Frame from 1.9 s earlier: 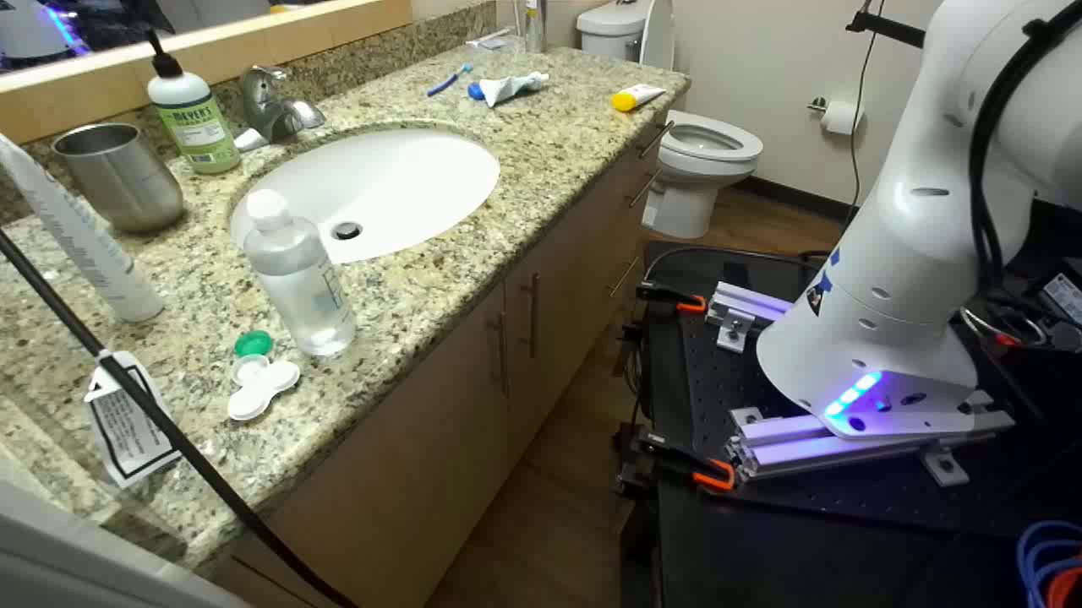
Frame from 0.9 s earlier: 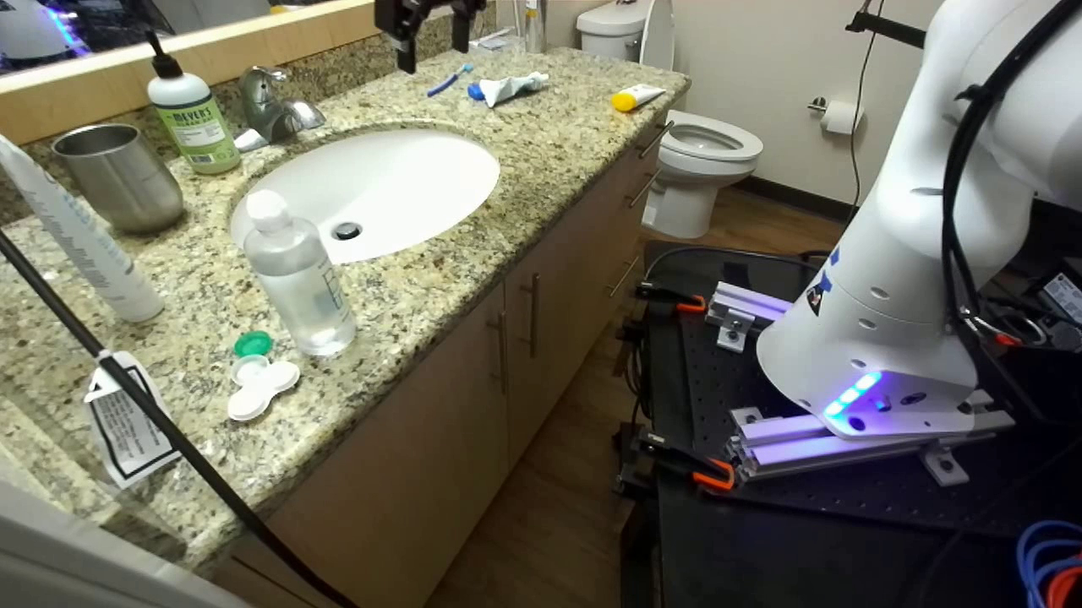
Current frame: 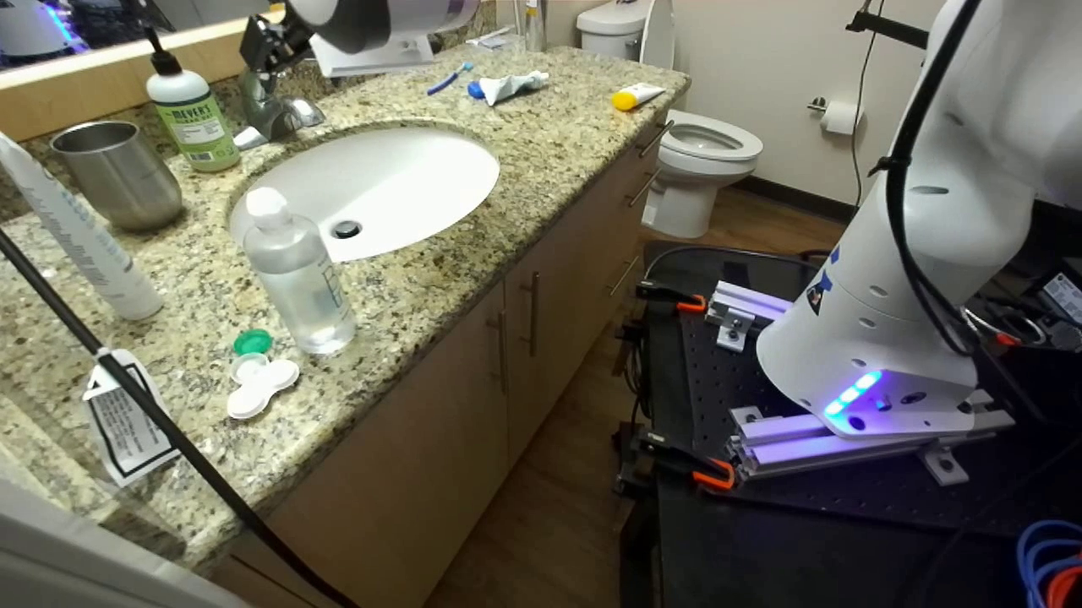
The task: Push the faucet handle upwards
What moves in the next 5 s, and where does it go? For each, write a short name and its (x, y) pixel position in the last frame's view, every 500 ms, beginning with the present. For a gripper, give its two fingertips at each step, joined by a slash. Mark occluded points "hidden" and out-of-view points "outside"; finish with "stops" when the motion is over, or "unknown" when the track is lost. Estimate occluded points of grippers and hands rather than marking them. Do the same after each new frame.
black robot gripper: (269, 95)/(335, 84) (235, 97)/(303, 90) (242, 83)/(306, 79) (260, 83)/(289, 81) (260, 93)/(304, 93) (255, 103)/(322, 105) (258, 79)/(290, 82) (246, 46)/(268, 52) outside outside (319, 32)/(387, 10)

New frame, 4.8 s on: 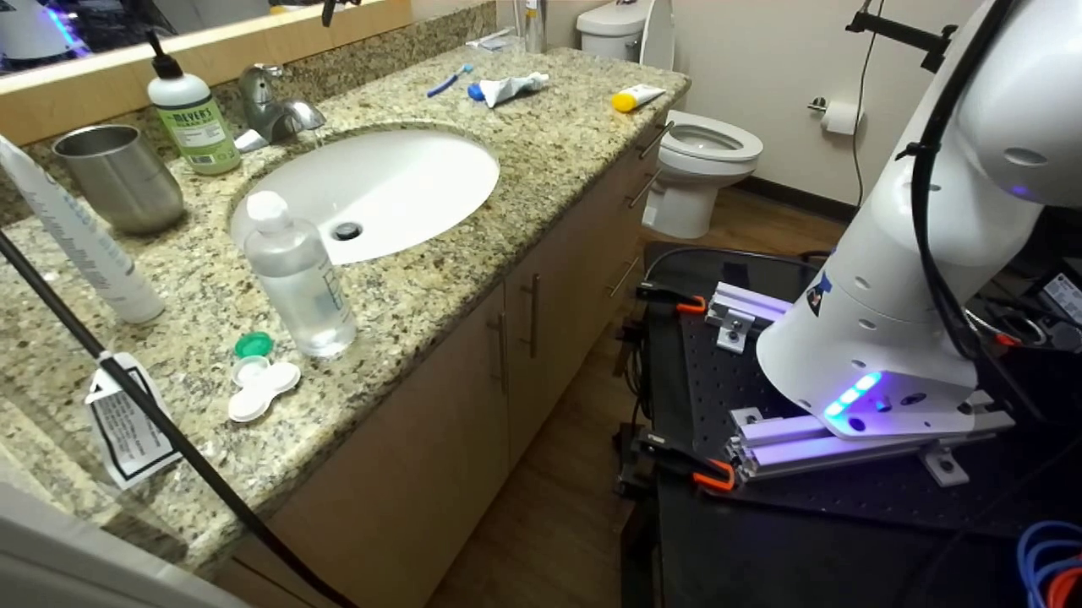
black robot gripper: (326, 25)/(394, 0) (308, 42)/(376, 25) (291, 59)/(358, 51) (274, 74)/(340, 74) (277, 69)/(316, 68) (280, 65)/(292, 63) (272, 57)/(305, 58) (263, 49)/(320, 54) (254, 47)/(328, 54) (245, 61)/(317, 67) (243, 73)/(313, 77)

